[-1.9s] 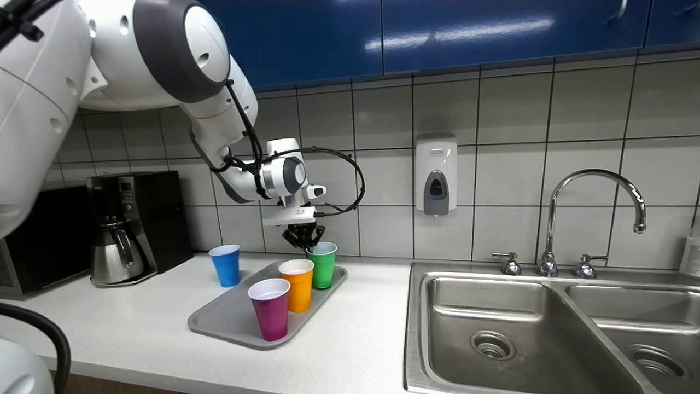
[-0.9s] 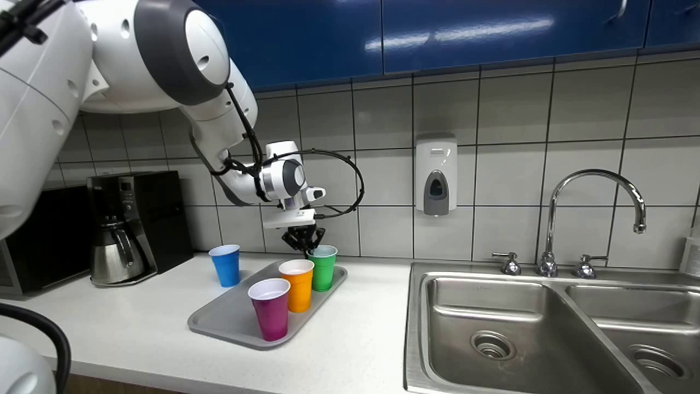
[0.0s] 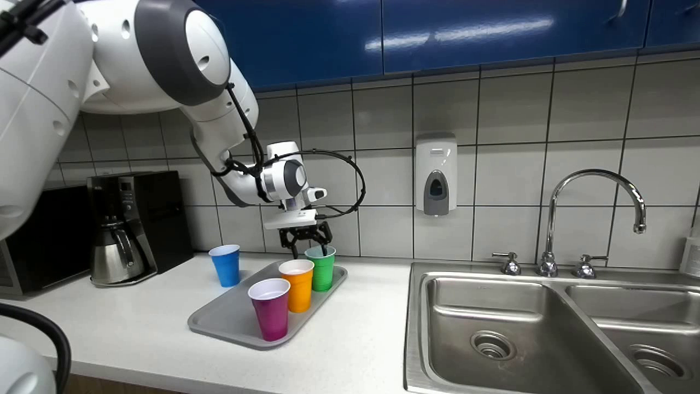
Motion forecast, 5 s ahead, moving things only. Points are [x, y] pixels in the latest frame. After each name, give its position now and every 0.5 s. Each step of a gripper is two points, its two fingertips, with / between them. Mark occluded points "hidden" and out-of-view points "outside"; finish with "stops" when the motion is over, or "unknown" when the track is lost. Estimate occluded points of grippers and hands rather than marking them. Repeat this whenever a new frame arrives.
gripper: [325, 255]/[298, 258] [325, 253]/[298, 256] [323, 239]/[296, 241] [317, 235]/[290, 237] [308, 234]/[279, 236] [295, 237]/[266, 238] [284, 237]/[255, 238] [279, 239]/[251, 239] [269, 241]/[241, 240] stops

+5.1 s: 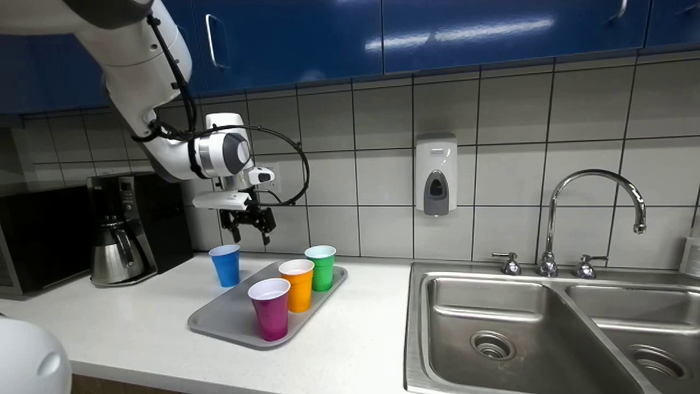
gripper: [267, 243]/[239, 242] [261, 240]/[233, 240] [260, 239]/[233, 239] [254, 237]/[228, 238] [252, 240]/[227, 241] [254, 243]/[229, 245] [255, 249]/[231, 251] [255, 254]/[230, 256] [250, 257]/[234, 259] [243, 258]/[241, 258] [242, 257]/[241, 258]

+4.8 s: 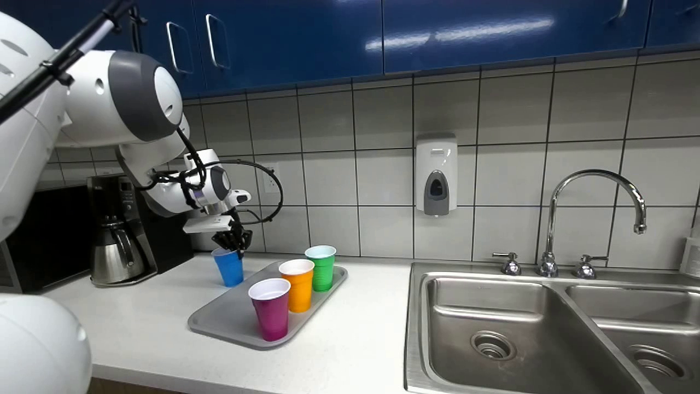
blue plastic cup: [229, 265] [229, 264] [229, 259] [231, 250] [243, 247] [254, 249] [265, 253] [265, 257] [264, 260] stops
gripper: [242, 258]/[241, 258] [242, 256]/[240, 256] [241, 250]/[239, 250] [242, 241]/[241, 241] [254, 238]/[252, 238] [268, 239]/[266, 239] [275, 243]/[274, 243] [276, 246]/[275, 246] [275, 251]/[274, 251] [274, 255]/[273, 255] [276, 258]/[272, 258]

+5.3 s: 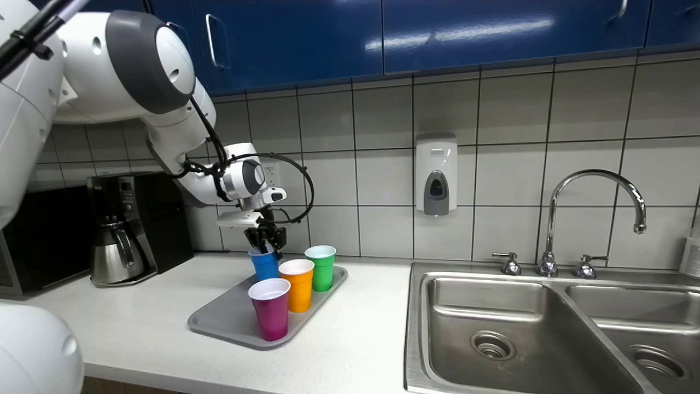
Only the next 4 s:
gripper: [280, 258]/[267, 258] [286, 255]/[263, 255] [288, 248]/[265, 247] [286, 238]/[263, 237] [282, 230]/[258, 229] [276, 227]/[251, 226] [275, 227]/[249, 226] [273, 233]/[247, 231] [263, 244]/[235, 242]

